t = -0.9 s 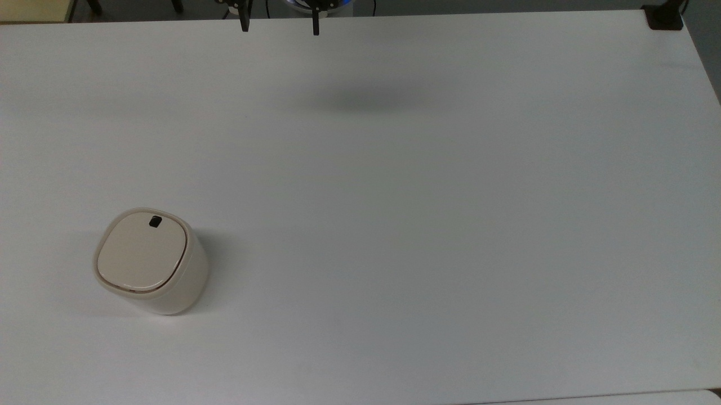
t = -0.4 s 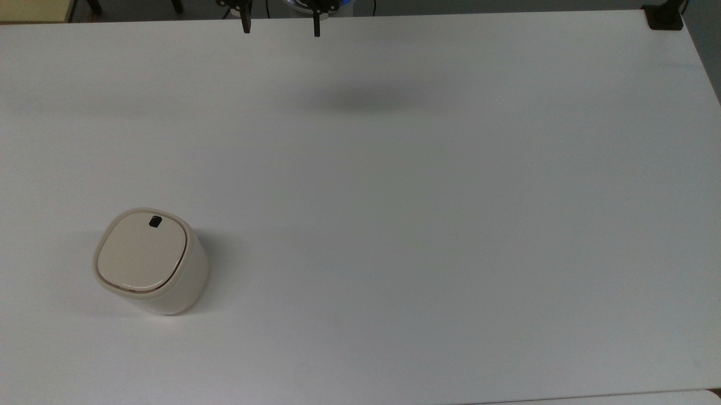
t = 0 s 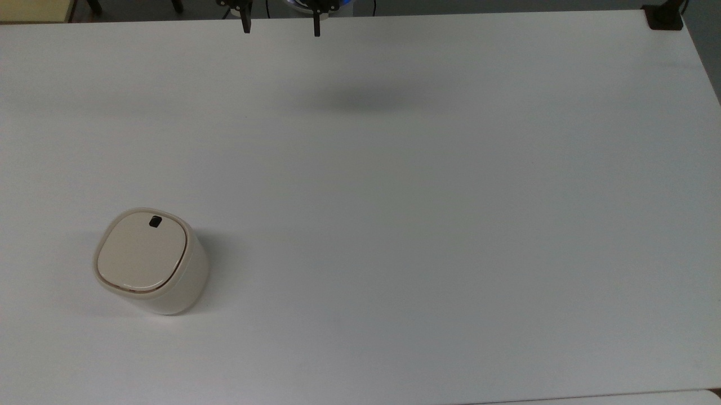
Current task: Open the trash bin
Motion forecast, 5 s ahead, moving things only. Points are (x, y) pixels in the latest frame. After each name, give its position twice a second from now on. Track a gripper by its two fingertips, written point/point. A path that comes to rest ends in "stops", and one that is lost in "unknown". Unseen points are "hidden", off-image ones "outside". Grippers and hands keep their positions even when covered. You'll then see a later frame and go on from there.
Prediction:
gripper: (252, 33)/(315, 36) (252, 33)/(315, 36) (252, 33)/(314, 36) (250, 38)/(308, 39) (237, 94)/(245, 95) (192, 174)/(193, 174) (154, 213)/(154, 213) (161, 227)/(161, 228) (157, 235)/(157, 235) (142, 221)/(143, 221) (171, 149)/(179, 154)

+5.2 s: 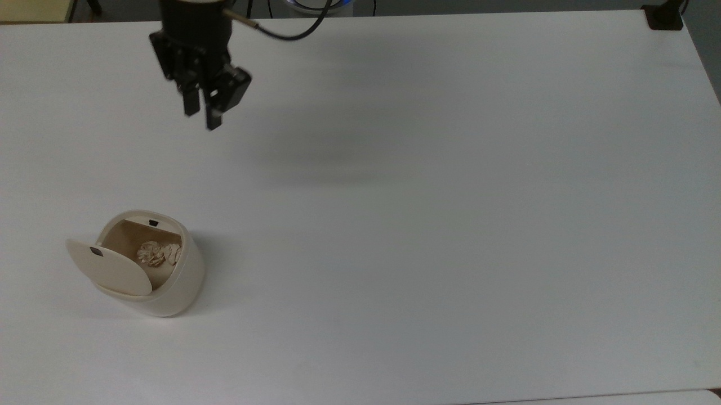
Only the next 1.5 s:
gripper: (192, 120)/(207, 130) (248, 31)/(302, 57) (275, 31)/(336, 43) unknown

